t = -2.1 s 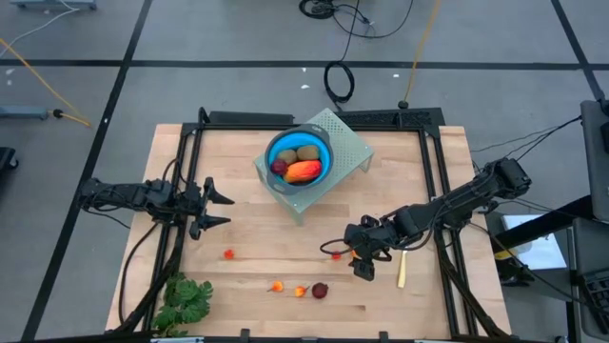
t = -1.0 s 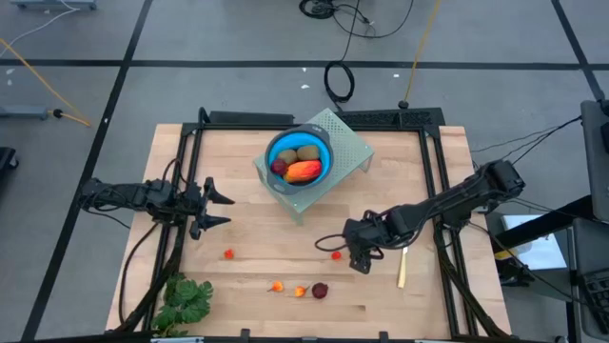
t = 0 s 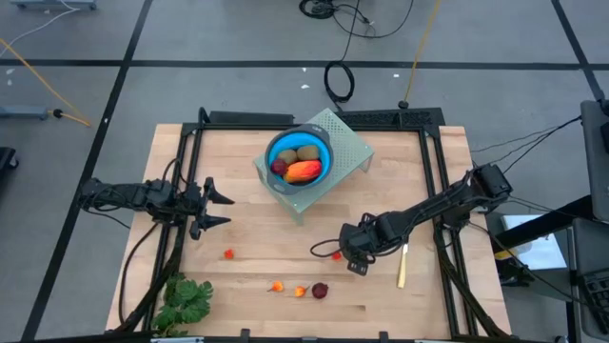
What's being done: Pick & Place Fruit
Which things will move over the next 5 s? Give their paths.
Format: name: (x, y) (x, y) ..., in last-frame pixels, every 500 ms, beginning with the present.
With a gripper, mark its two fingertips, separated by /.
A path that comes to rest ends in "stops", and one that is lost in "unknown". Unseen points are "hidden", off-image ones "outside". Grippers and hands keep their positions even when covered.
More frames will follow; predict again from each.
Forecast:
robot's right gripper: (352, 257)/(357, 241) (352, 257)/(357, 241) (353, 259)/(358, 244) (353, 258)/(357, 242) (354, 259)/(358, 244) (355, 258)/(358, 245) (356, 256)/(358, 248) (356, 256)/(358, 249) (349, 249)/(351, 242) (327, 238)/(329, 232) (322, 236)/(323, 230)

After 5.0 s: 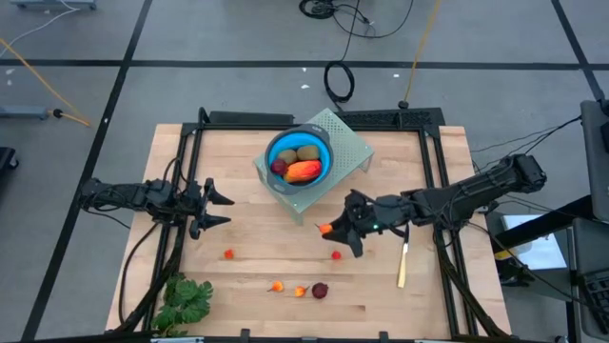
small orange pepper: (325, 229) (325, 229) (325, 228) (324, 226) (324, 226) (323, 216) (324, 178) (321, 153) (314, 146) (307, 138) (302, 137)
robot's right gripper: (322, 236)/(323, 230) (323, 236)/(322, 228) (323, 233)/(321, 223) (322, 231)/(320, 221) (320, 228)/(318, 218) (319, 228)/(316, 217) (317, 183)/(319, 173) (320, 144)/(324, 136) (322, 127)/(327, 121) (307, 136)/(312, 130) (297, 140)/(302, 134)

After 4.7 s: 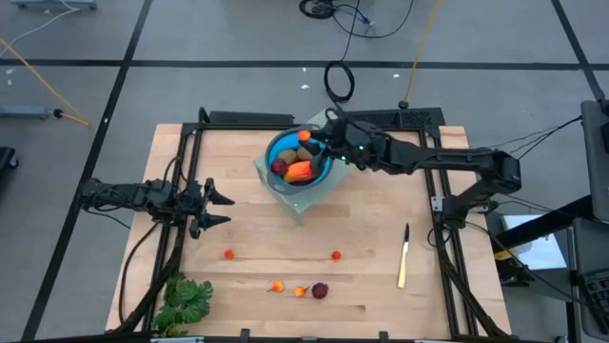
small orange pepper: (304, 135) (302, 139) (300, 142) (299, 146) stops
robot's left gripper: (234, 204)/(230, 219) (234, 204)/(230, 219) (234, 204)/(230, 219) (234, 204)/(230, 219) (234, 204)/(230, 219) (234, 204)/(230, 219) (234, 204)/(230, 219) (234, 203)/(229, 218) (231, 191)/(227, 205) (236, 187)/(233, 199) (251, 201)/(249, 215)
robot's right gripper: (299, 139)/(304, 133) (296, 143)/(300, 138) (295, 148)/(299, 142) (296, 148)/(300, 142) (296, 151)/(301, 143) (299, 154)/(302, 145) (298, 171)/(298, 171) (317, 180)/(317, 180) (352, 190)/(352, 190) (380, 190)/(380, 190) (394, 190)/(394, 190)

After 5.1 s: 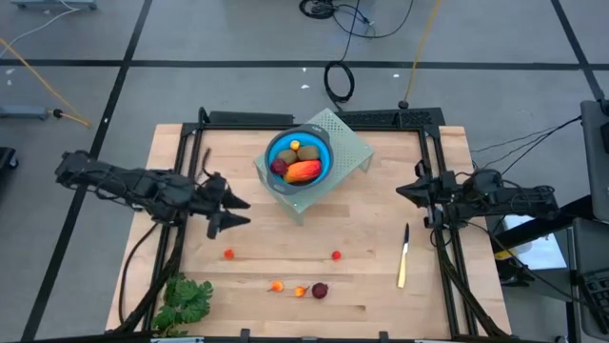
robot's left gripper: (251, 207)/(250, 221) (246, 245)/(252, 254) (236, 253)/(248, 261) (235, 253)/(248, 259) (224, 250)/(240, 252) (221, 249)/(237, 251) (222, 250)/(237, 252) (220, 251)/(235, 253) (223, 255)/(238, 257) (225, 255)/(235, 256) (232, 256)/(238, 257)

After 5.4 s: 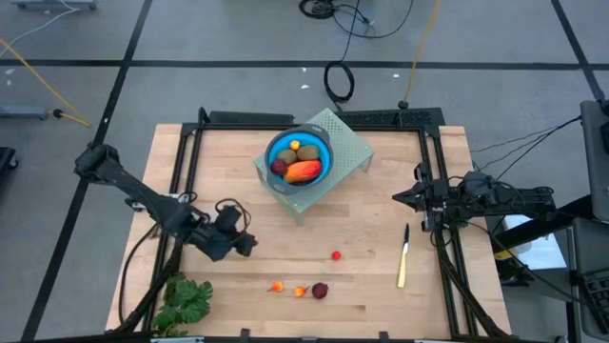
small red-orange pepper: hidden (265, 221) (266, 220) (268, 206) (270, 190) (272, 172) (276, 147) (290, 140) (302, 146) stops
robot's left gripper: (253, 241)/(258, 243) (270, 222)/(272, 225) (271, 219)/(273, 224) (272, 211)/(274, 219) (274, 196)/(277, 201) (277, 169)/(280, 173) (275, 142)/(279, 146) (291, 137)/(296, 141) (301, 147)/(306, 151) stops

